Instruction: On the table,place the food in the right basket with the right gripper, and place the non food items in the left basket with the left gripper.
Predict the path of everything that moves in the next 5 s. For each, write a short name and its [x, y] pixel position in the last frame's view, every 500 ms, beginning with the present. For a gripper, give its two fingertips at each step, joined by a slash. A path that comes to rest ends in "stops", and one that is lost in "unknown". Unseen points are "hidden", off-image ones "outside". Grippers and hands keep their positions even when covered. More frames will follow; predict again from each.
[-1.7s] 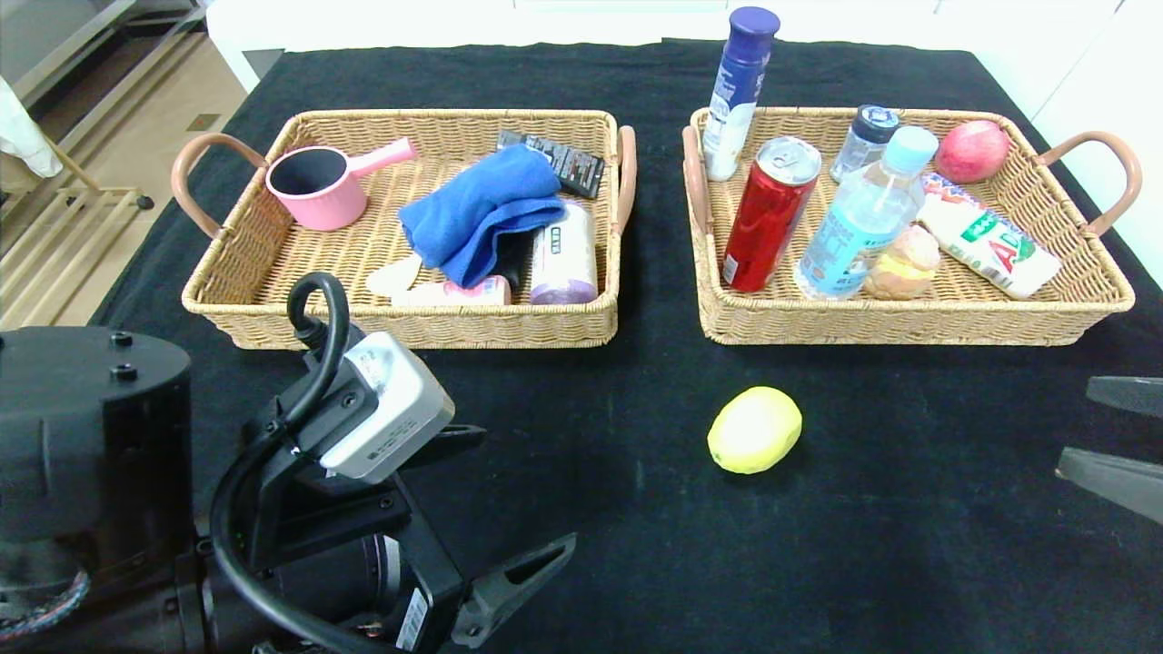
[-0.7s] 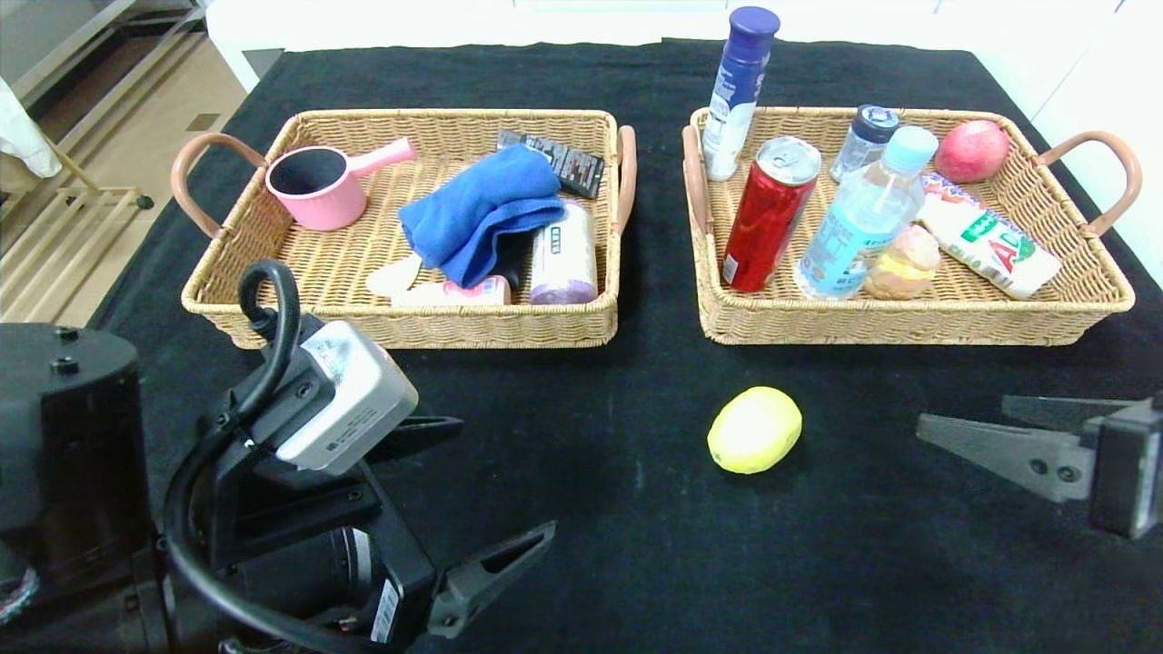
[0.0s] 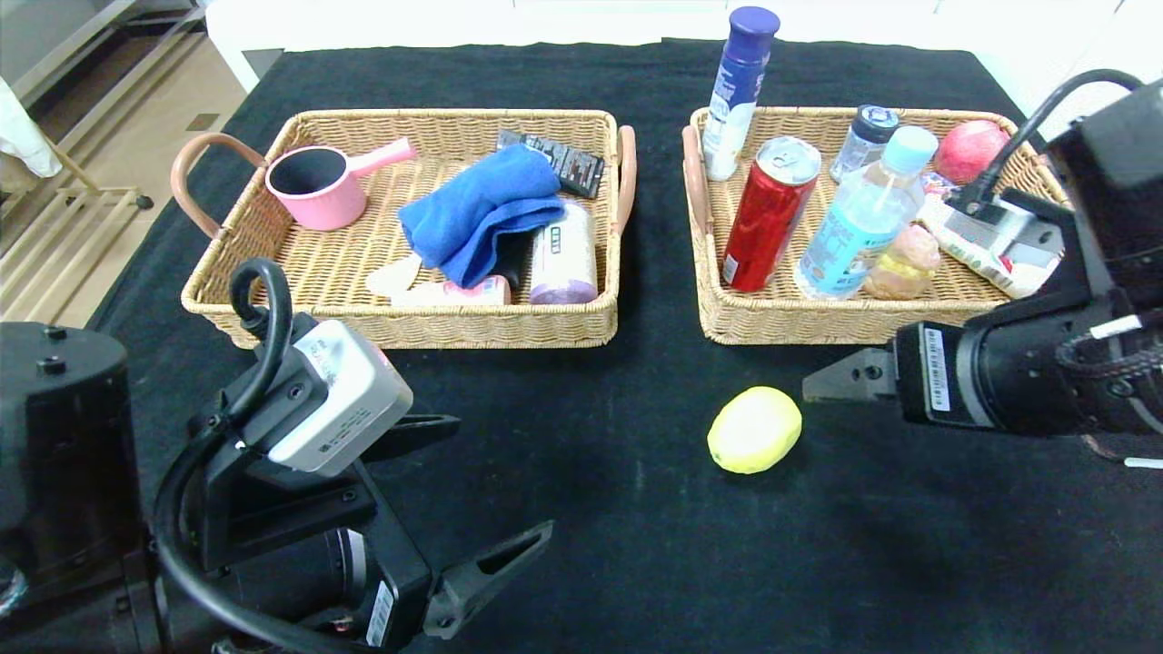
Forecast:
yellow lemon: [754, 431] [754, 431] [754, 431] [754, 431] [753, 431] [750, 433] [751, 434] [756, 433] [795, 436] [870, 425] [956, 404]
left gripper: [552, 525]/[460, 421] [542, 515]/[447, 408] [521, 489]/[425, 385] [502, 470]/[400, 368] [495, 467]/[391, 363] [496, 470]/[393, 365] [497, 471]/[395, 366] [498, 469]/[396, 364] [500, 471]/[400, 366] [503, 476]/[403, 370] [506, 483]/[406, 376]
right gripper: [803, 389]/[890, 369] [744, 392]/[840, 379] [700, 398]/[803, 392] [692, 410]/[802, 409] [693, 418]/[801, 420] [698, 422]/[794, 427] [704, 424]/[793, 430] [710, 421]/[798, 428] [745, 421]/[837, 426] [813, 408]/[909, 410] [893, 387]/[990, 386]

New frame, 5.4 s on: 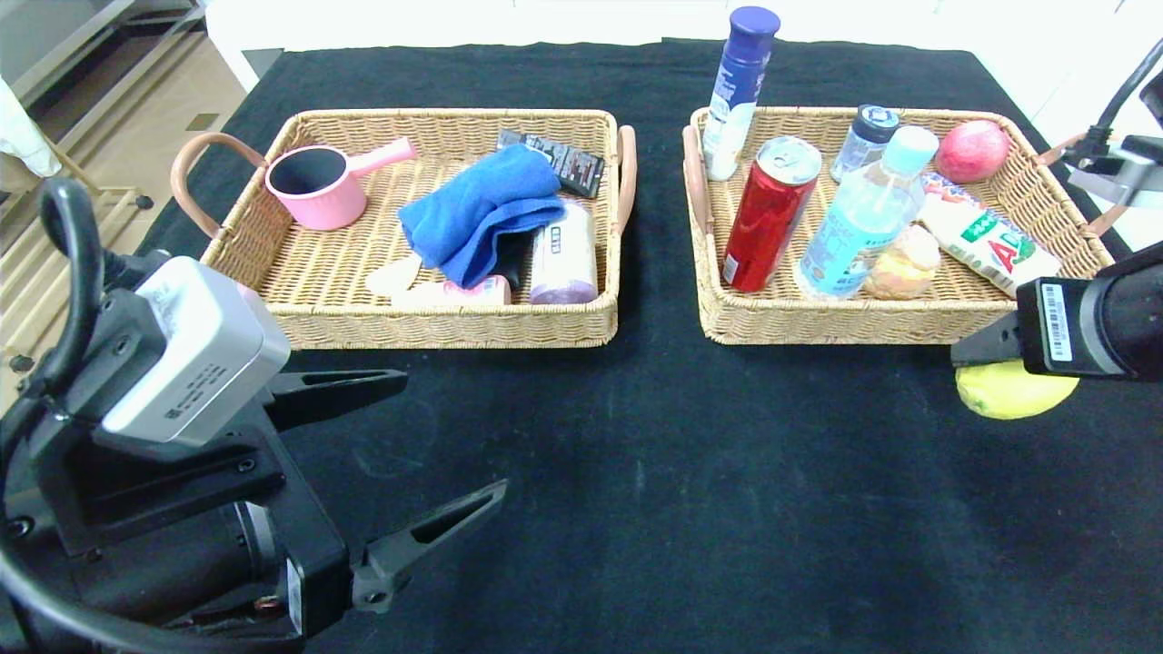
yellow lemon: [1016, 376] [1005, 300] [994, 236] [985, 218] [980, 226] [976, 235] [976, 252] [979, 281] stops
left gripper: [507, 483]/[407, 378] [507, 485]/[408, 379] [508, 489]/[411, 381] [512, 492]/[414, 383] [512, 493]/[415, 384] [513, 496]/[417, 386] [514, 497]/[417, 386] [512, 496]/[415, 385] [505, 496]/[409, 387] [408, 538]/[303, 433] outside
right gripper: [952, 358]/[1045, 356] [957, 279]/[1035, 281] [958, 216]/[1024, 220] [951, 200]/[1013, 208] [945, 205]/[1007, 217] [936, 208]/[1010, 223] [938, 213]/[1018, 226] [950, 228]/[1026, 232] [947, 292]/[1023, 280] [1023, 403]/[1130, 368] outside

